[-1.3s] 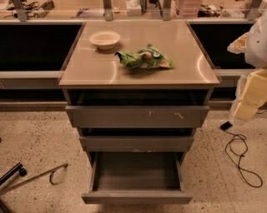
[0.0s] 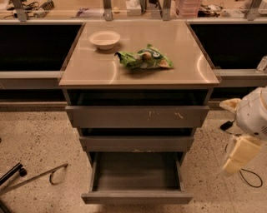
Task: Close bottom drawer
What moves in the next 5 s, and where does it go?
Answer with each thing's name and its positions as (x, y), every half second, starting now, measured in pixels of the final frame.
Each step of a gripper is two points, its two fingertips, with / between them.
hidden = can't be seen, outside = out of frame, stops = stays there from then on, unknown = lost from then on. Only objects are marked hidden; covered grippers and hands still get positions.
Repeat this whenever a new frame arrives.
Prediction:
robot gripper with yellow fingers: (220, 105)/(224, 174) (210, 134)/(218, 201) (205, 149)/(211, 211) (198, 162)/(203, 211) (185, 188)/(190, 211) (182, 193)/(187, 211) (174, 198)/(176, 211) (155, 202)/(156, 211) (148, 203)/(148, 211) (142, 204)/(141, 211) (134, 204)/(132, 211)

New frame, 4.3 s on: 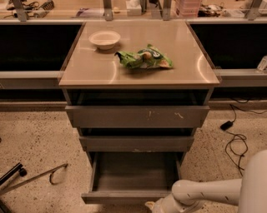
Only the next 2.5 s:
gray drawer: (137, 180) (137, 180) (137, 178) (137, 176) (137, 169) (136, 162)
robot gripper with yellow fingers: (145, 204)/(144, 211) (137, 204)/(135, 211) (133, 200)/(131, 211) (132, 196)/(129, 211) (131, 187)/(130, 211) (131, 178)/(130, 210)

